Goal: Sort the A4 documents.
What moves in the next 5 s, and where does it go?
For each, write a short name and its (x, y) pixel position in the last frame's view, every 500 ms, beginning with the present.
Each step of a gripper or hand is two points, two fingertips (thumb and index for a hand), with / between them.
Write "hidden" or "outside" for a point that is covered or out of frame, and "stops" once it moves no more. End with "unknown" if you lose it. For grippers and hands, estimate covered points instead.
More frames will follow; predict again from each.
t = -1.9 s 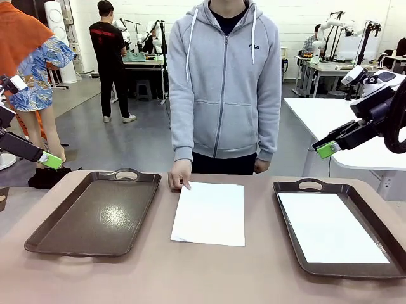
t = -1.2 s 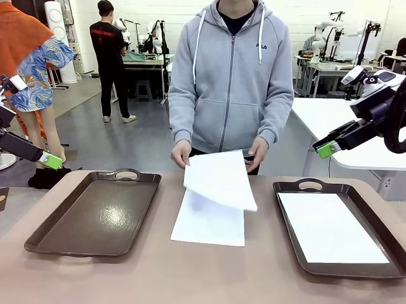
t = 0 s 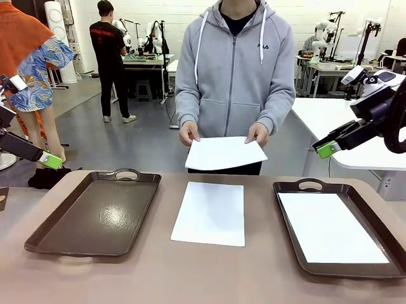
white A4 sheet: (225, 153) (210, 136) (212, 136) (214, 136) (214, 135) (216, 135) (218, 135) (215, 134) (213, 134) (213, 133) (219, 133)
hand on the left: (199, 140)/(192, 144) (194, 135)/(185, 137) (191, 134)/(183, 137) (190, 134)/(182, 136) (190, 134)/(181, 136) (192, 133)/(183, 135) (194, 132)/(185, 134) (191, 131)/(183, 133) (188, 132)/(179, 134) (189, 131)/(180, 133) (195, 131)/(186, 133)
hand on the right: (246, 142)/(254, 146) (239, 133)/(239, 137) (236, 131)/(243, 135) (237, 128)/(245, 133) (300, 163)/(316, 173) (318, 173)/(336, 183) (320, 174)/(339, 184) (317, 173)/(336, 183) (314, 171)/(332, 181) (315, 171)/(333, 181) (320, 172)/(338, 183)

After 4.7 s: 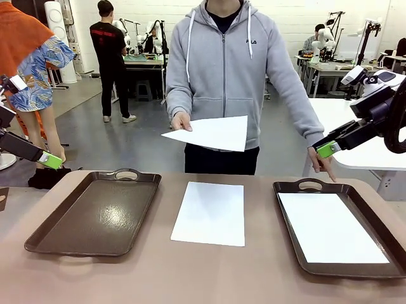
robot's right gripper: (315, 149)/(319, 154) (315, 149)/(319, 154) (315, 149)/(319, 154) (315, 149)/(319, 154) (315, 149)/(319, 154) (291, 134)/(294, 127) (261, 128)/(261, 107) (251, 143)/(246, 120) (240, 143)/(238, 118) (232, 142)/(232, 116) (226, 139)/(226, 118)

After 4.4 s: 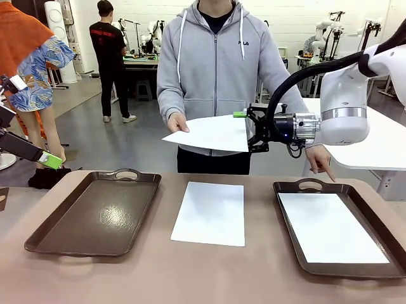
white A4 sheet: (215, 132) (215, 133) (215, 134) (215, 137) (214, 140) (214, 143) (217, 144) (221, 146) (231, 154) (264, 175) (304, 201)
hand on the left: (188, 131)/(179, 134) (188, 132)/(179, 135) (188, 133)/(179, 135) (189, 133)/(180, 137) (187, 134)/(180, 138) (186, 135)/(180, 140) (180, 152)/(175, 156) (175, 169)/(171, 172) stops
robot's right gripper: (234, 142)/(234, 115) (227, 140)/(227, 117) (225, 136)/(225, 124) (226, 132)/(226, 132) (227, 132)/(227, 132) (226, 133)/(226, 133) (227, 133)/(227, 133) (227, 133)/(227, 133) (229, 139)/(229, 139) (271, 158)/(271, 158) (310, 186)/(310, 186)

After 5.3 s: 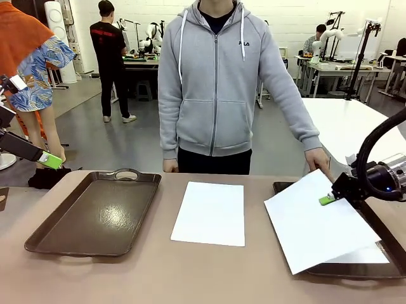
white A4 sheet: (319, 220) (325, 220) (330, 220) (337, 221) (338, 223) (337, 225) stops
hand on the right: (313, 172)/(332, 182) (312, 172)/(331, 180) (312, 172)/(330, 179) (311, 172)/(331, 179) (311, 171)/(331, 180) (309, 171)/(330, 180) (309, 172)/(329, 181) (309, 170)/(319, 174) (256, 165)/(259, 168) (249, 168)/(252, 171) (247, 169)/(251, 172)
robot's right gripper: (321, 204)/(321, 204) (338, 202)/(338, 202) (340, 212)/(340, 212) (342, 211)/(341, 210) (350, 214)/(342, 207) (364, 208)/(346, 197) (369, 204)/(348, 192) (369, 204)/(348, 192) (369, 204)/(348, 192) (369, 204)/(348, 192) (367, 181)/(347, 173)

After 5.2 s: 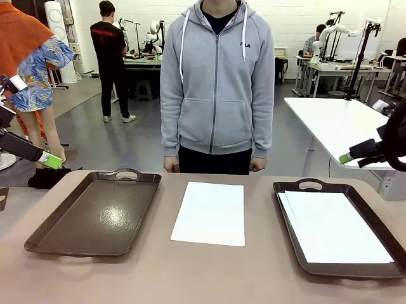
white A4 sheet: (211, 214) (211, 214) (211, 214) (211, 214) (211, 214) (211, 214) (211, 214) (211, 214) (212, 211) (212, 206) (216, 180)
hand on the left: (176, 170)/(171, 172) (176, 170)/(171, 172) (176, 170)/(170, 172) (176, 170)/(170, 172) (175, 170)/(170, 172) (175, 170)/(169, 172) (181, 168)/(175, 171) (195, 175)/(182, 179) (197, 179)/(183, 183) (188, 176)/(182, 180) (188, 161)/(183, 162)
hand on the right: (250, 168)/(254, 171) (248, 168)/(252, 171) (248, 168)/(252, 171) (247, 169)/(251, 172) (247, 169)/(251, 172) (247, 169)/(251, 172) (246, 169)/(250, 173) (241, 170)/(245, 172) (238, 170)/(243, 171) (237, 168)/(242, 170) (240, 153)/(245, 159)
robot's right gripper: (357, 166)/(340, 161) (328, 140)/(321, 145) (321, 138)/(322, 146) (324, 142)/(325, 150) (324, 142)/(325, 149) stops

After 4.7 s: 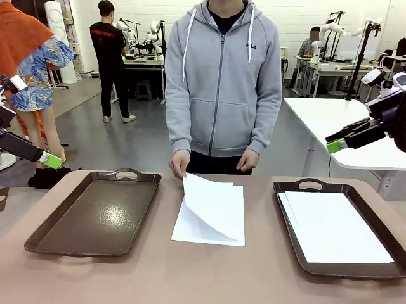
white A4 sheet: (213, 205) (219, 163) (215, 145) (210, 138) (208, 136) (209, 134) (213, 132) (217, 133) (215, 135) (213, 134) (212, 132)
hand on the left: (185, 175)/(181, 179) (190, 151)/(185, 151) (194, 138)/(188, 140) (193, 132)/(186, 138) (188, 130)/(181, 137) (186, 130)/(179, 135) (188, 128)/(180, 132) (190, 127)/(182, 130) (185, 130)/(178, 134) (182, 131)/(175, 135) (180, 130)/(173, 134)
hand on the right: (237, 168)/(242, 170) (242, 143)/(246, 151) (246, 136)/(249, 144) (247, 135)/(246, 140) (243, 132)/(244, 138) (240, 129)/(245, 134) (241, 126)/(248, 130) (244, 124)/(250, 129) (240, 125)/(246, 130) (239, 126)/(243, 131) (279, 147)/(293, 155)

